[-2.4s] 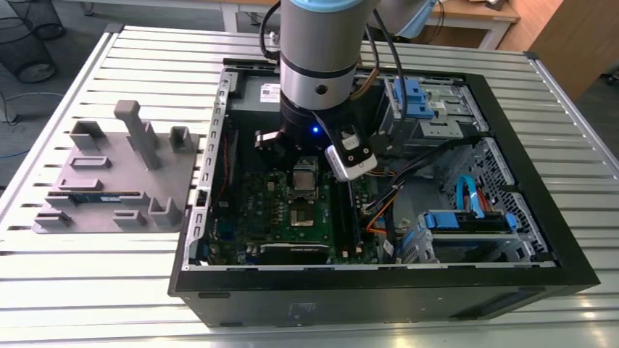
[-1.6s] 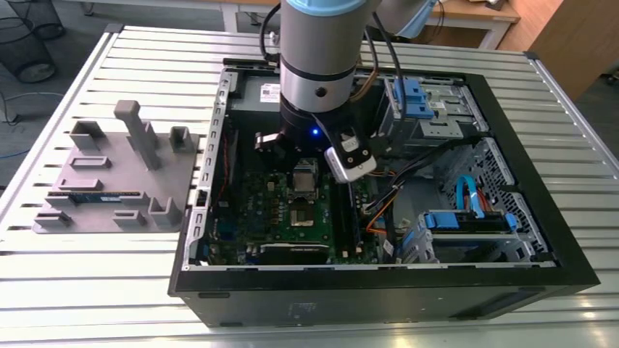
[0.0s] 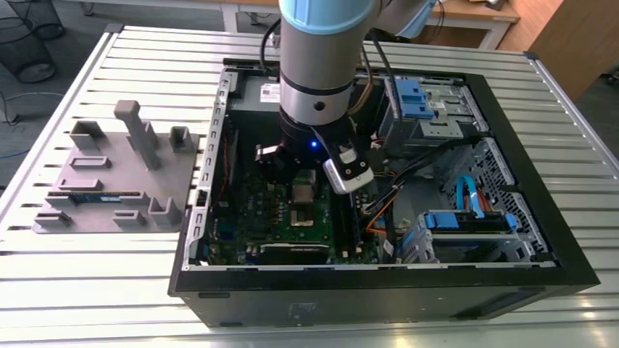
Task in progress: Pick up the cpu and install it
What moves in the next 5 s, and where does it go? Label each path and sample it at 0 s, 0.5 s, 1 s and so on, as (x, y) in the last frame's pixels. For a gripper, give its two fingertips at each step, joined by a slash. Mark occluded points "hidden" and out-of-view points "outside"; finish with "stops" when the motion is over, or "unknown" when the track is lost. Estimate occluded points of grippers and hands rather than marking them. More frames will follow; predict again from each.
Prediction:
silver square CPU: (303, 193) (302, 198) (302, 203) (302, 207) (303, 210) stops
gripper: (319, 199)/(295, 200) (318, 204)/(294, 205) (318, 208)/(294, 209) (318, 212)/(295, 213) (319, 215)/(296, 215) stops

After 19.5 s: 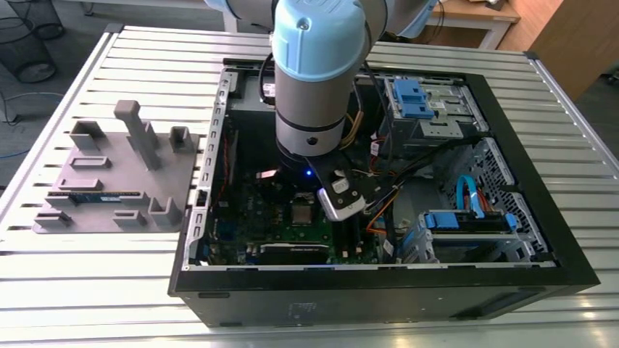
gripper: (319, 216)/(293, 217) (315, 216)/(297, 217) (312, 217)/(300, 217) (307, 217)/(306, 217) stops

